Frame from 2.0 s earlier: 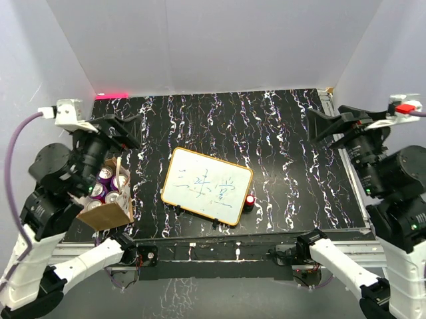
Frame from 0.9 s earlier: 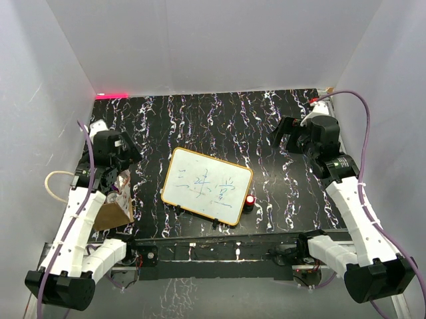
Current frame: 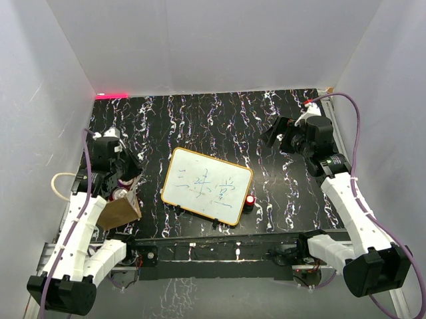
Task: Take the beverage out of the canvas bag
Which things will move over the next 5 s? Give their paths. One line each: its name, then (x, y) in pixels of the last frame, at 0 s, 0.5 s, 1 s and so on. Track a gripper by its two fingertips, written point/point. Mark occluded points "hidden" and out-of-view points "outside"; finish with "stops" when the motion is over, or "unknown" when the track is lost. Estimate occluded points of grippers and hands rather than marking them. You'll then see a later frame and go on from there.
robot's left gripper: (145, 168)/(146, 167) (143, 170)/(156, 164) (105, 171)/(125, 159) (107, 168)/(129, 156) (77, 162)/(103, 144) (96, 176)/(118, 163) (103, 176)/(123, 166) (102, 179)/(124, 169) (97, 184)/(115, 172) (98, 187)/(116, 173) (100, 184)/(113, 174)
robot's right gripper: (262, 135)/(283, 139) (261, 137)/(282, 141) (261, 139)/(282, 141) (262, 140)/(283, 142) (259, 142)/(280, 144) stops

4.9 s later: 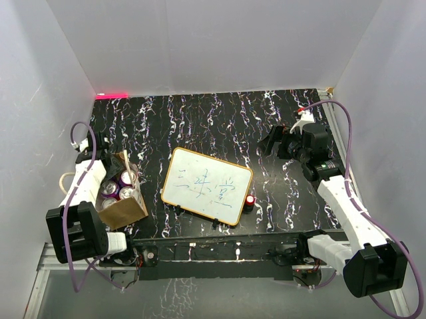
purple soda can: (112, 177) (107, 175) (100, 167) (97, 136) (150, 120) (167, 123) (165, 125) (160, 123) stops
robot's left gripper: (100, 184)/(114, 174) (95, 181)/(108, 169) (88, 172)/(102, 160) (79, 138)/(94, 125) (136, 115)/(152, 108) (163, 118)/(178, 116) (157, 124)/(172, 124) (151, 124)/(165, 122) (147, 125)/(167, 122) (133, 117)/(157, 112) (94, 147)/(121, 135)
robot's right gripper: (259, 143)/(280, 145) (259, 143)/(280, 145) (258, 144)/(278, 145) (257, 151)/(278, 151) (263, 156)/(284, 158) (266, 159)/(288, 160) (267, 158)/(289, 159) (268, 158)/(290, 159) (267, 158)/(290, 159) (265, 160)/(287, 160) (262, 161)/(284, 161)

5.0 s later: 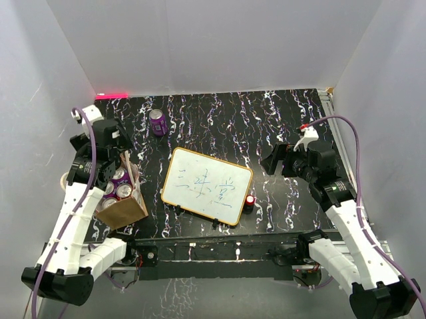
purple Fanta can with blue logo: (120, 178) (122, 179) (122, 179) (122, 179) (122, 179) (122, 179) (122, 179) (121, 177) (121, 176) (116, 171) (108, 151)
robot's left gripper: (93, 151)/(120, 139) (88, 183)/(112, 165) (104, 184)/(124, 171) (107, 181)/(120, 171) (110, 173)/(128, 168) (108, 175)/(129, 173) (111, 179)/(132, 176) (112, 180)/(132, 177) (113, 181)/(130, 176) (105, 175)/(122, 167) (94, 158)/(111, 148)
robot's right gripper: (262, 161)/(284, 161) (260, 162)/(282, 162) (260, 162)/(282, 162) (260, 163)/(281, 162) (260, 163)/(281, 162) (257, 164)/(278, 163) stops

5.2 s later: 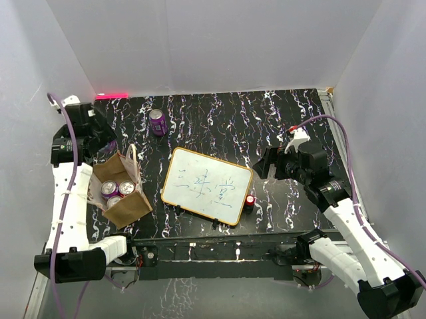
purple Fanta can with blue logo: (105, 142) (114, 116) (128, 124) (138, 128) stops
robot's left gripper: (90, 145)/(107, 134) (100, 117)/(116, 106) (120, 128)/(135, 121) (128, 132)/(142, 126) (134, 130)/(148, 126) (129, 126)/(148, 121) (113, 123)/(135, 115) (92, 163)/(114, 150) (95, 191)/(111, 176) (99, 198)/(115, 180) (104, 200)/(118, 182)

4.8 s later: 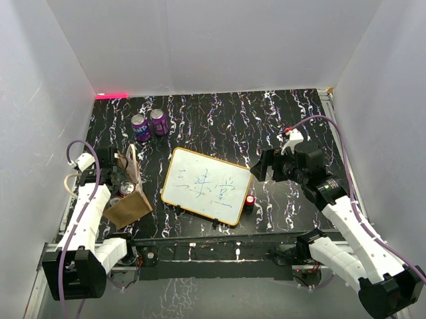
purple soda can: (111, 192) (111, 192) (112, 189) (109, 178) (113, 140) (145, 112) (181, 117) (185, 121) (181, 125) stops
robot's left gripper: (102, 199)/(118, 181) (103, 201)/(117, 182) (105, 198)/(115, 184) (98, 181)/(110, 167) (92, 144)/(107, 132) (133, 109)/(145, 101) (184, 114)/(198, 111) (176, 120)/(190, 119) (174, 123)/(188, 123) (171, 118)/(191, 119) (153, 102)/(177, 103)

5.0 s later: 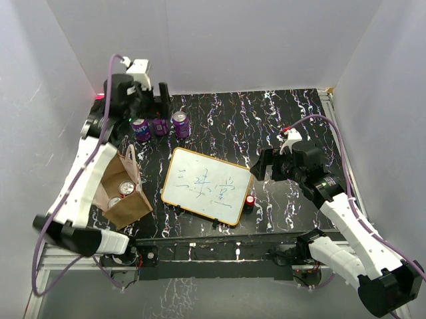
robot's left gripper: (150, 105)/(174, 106) (107, 152)/(134, 147) (105, 177)/(128, 164) (94, 160)/(118, 145) (99, 173)/(117, 157) (116, 190)/(127, 177) (121, 193)/(135, 180) (125, 193)/(135, 183) (123, 193)/(133, 182) (119, 188)/(130, 179) (117, 188)/(131, 176)

